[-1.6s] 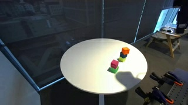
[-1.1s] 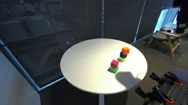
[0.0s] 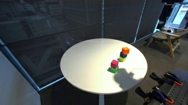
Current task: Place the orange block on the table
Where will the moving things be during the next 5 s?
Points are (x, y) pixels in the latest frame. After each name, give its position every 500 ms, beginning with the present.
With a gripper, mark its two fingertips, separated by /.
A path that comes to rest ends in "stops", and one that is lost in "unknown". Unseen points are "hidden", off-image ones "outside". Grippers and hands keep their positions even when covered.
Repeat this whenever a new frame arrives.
gripper: (161, 28)/(158, 30) (152, 26)/(146, 28) (147, 28)/(140, 31) (142, 33)/(135, 35) (138, 37)/(132, 39) (134, 39)/(128, 42) (132, 41)/(125, 43) (131, 41)/(125, 43) (131, 43)/(125, 45) (131, 44)/(124, 46) (129, 44)/(122, 46)

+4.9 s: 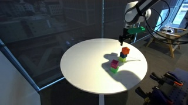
gripper: (129, 44)/(122, 46) (129, 45)/(121, 47) (128, 46)/(121, 48) (129, 47)/(121, 48) (129, 47)/(121, 48) (130, 47)/(122, 49) (131, 48)/(123, 49) (132, 48)/(124, 50) (132, 49)/(124, 50) (130, 50)/(125, 51) (129, 50)/(125, 51)

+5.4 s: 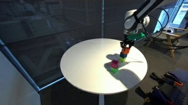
orange block: (125, 50) (126, 49) (127, 48) (128, 51) (130, 54) (130, 57) (129, 59) (128, 61) (126, 63) (127, 65) (127, 66)
gripper: (129, 50)/(124, 51) (129, 48)/(125, 49) (130, 47)/(126, 48) (133, 49)/(128, 51) (133, 52)/(129, 55) (134, 55)/(130, 57) (133, 58)/(129, 60) (132, 59)/(128, 62) (129, 61)/(126, 63) (130, 60)/(124, 64) (131, 59)/(125, 63)

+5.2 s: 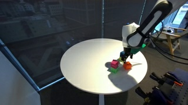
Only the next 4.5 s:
gripper: (131, 58)/(125, 63) (130, 55)/(124, 59) (129, 52)/(123, 56) (131, 48)/(126, 52) (135, 44)/(130, 48) (136, 43)/(130, 47) (135, 44)/(128, 48) (137, 43)/(130, 47) (139, 41)/(132, 46) (140, 41)/(132, 46)

